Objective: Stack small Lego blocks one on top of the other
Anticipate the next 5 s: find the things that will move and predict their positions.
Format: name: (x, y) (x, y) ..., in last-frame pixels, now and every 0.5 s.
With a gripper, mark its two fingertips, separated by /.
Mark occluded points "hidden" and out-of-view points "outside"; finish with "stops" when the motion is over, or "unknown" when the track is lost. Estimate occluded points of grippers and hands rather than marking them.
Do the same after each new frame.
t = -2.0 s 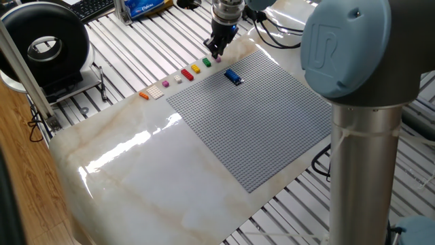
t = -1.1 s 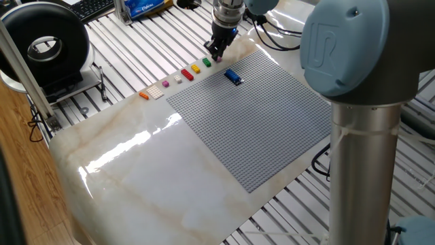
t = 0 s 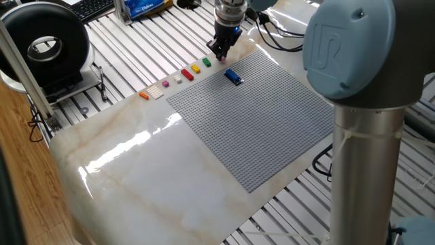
light pink Lego brick: (222, 59) (225, 58) (226, 58) (226, 59) (226, 61) (225, 62) (225, 64) (225, 66) (227, 67) (229, 68) (231, 70)
gripper: (220, 58)/(220, 58) (223, 58)/(224, 57) (224, 58)/(225, 58) (224, 59)/(224, 59) (224, 61)/(224, 61) (223, 63)/(223, 63) (223, 64)/(223, 64) (222, 66)/(223, 66) (225, 67)/(226, 67) (228, 68)/(228, 67) (229, 70)/(230, 70)

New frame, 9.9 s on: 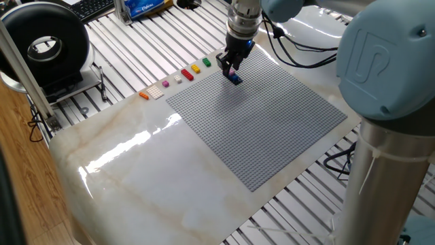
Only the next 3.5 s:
gripper: (224, 74)/(234, 69) (228, 70)/(235, 67) (238, 55)/(239, 55) (243, 40)/(243, 40) (240, 35)/(240, 34) (238, 35)/(239, 35) (238, 38)/(238, 38) (236, 39)/(237, 39)

